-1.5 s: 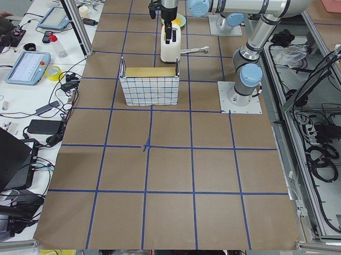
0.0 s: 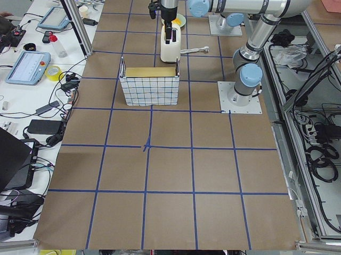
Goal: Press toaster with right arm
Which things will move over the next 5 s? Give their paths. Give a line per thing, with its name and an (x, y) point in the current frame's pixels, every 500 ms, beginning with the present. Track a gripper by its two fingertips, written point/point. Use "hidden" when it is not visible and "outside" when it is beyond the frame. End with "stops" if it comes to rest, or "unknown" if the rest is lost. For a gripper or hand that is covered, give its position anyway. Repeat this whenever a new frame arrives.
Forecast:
right gripper: outside outside outside outside outside outside (170, 12)/(170, 12) (170, 17)/(170, 17) (170, 19)/(170, 19) (170, 22)/(170, 22) (170, 24)/(170, 24)

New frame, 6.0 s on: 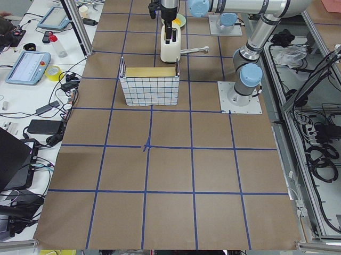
right gripper: (170, 29)/(170, 29) (170, 31)/(170, 31) (170, 34)/(170, 34) (170, 36)/(170, 36) (170, 36)/(170, 36) (170, 33)/(170, 33) (170, 24)/(170, 24) (170, 17)/(170, 17) (171, 11)/(171, 11) outside outside

